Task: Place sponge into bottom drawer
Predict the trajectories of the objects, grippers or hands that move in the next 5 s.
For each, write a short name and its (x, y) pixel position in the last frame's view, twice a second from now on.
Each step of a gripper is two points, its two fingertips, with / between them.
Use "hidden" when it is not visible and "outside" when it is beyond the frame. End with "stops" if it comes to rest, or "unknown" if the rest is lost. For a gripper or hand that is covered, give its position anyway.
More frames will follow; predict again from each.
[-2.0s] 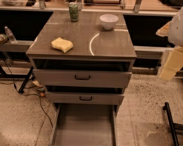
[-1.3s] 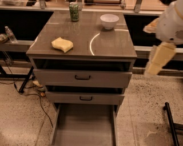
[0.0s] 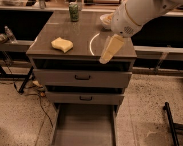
yellow sponge: (62, 45) (62, 45) (62, 45) (62, 45) (62, 45) (62, 44) (62, 44) (68, 43) (75, 39) (83, 36) (93, 41)
robot gripper with yellow fingers: (102, 62)/(103, 21) (89, 59)/(93, 23) (75, 54)/(82, 23) (67, 53)/(74, 24) (64, 54)/(73, 27) (64, 54)/(72, 33) (65, 50)/(68, 42) (72, 50)/(74, 42) (80, 45)/(82, 38) (89, 43)/(91, 36) (99, 47)/(101, 40)

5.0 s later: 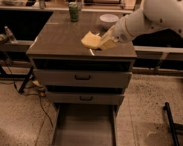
yellow sponge: (93, 41) (106, 51) (114, 59) (118, 69) (122, 88) (123, 96) (125, 104) (117, 112) (111, 117) (107, 119) (105, 122)
robot gripper with yellow fingers: (99, 47)/(101, 40) (114, 56)/(115, 49) (122, 63)/(123, 56) (127, 73)/(126, 65) (131, 90)/(129, 82) (132, 98)/(130, 91) (134, 107)/(132, 100) (125, 116)/(123, 108) (118, 120)/(117, 113) (115, 123)/(113, 116) (112, 126)/(111, 120)

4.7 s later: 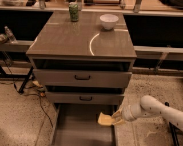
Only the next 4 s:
yellow sponge: (106, 120) (105, 123) (102, 126) (100, 128) (99, 130) (97, 130) (99, 132) (101, 134) (101, 134)
robot gripper with yellow fingers: (113, 124)/(112, 117) (111, 128)/(110, 121) (108, 131)/(108, 124) (106, 133)/(105, 126) (104, 134)/(103, 127) (103, 134)/(102, 127) (104, 139)/(103, 122) (109, 143)/(108, 117) (115, 139)/(116, 113)

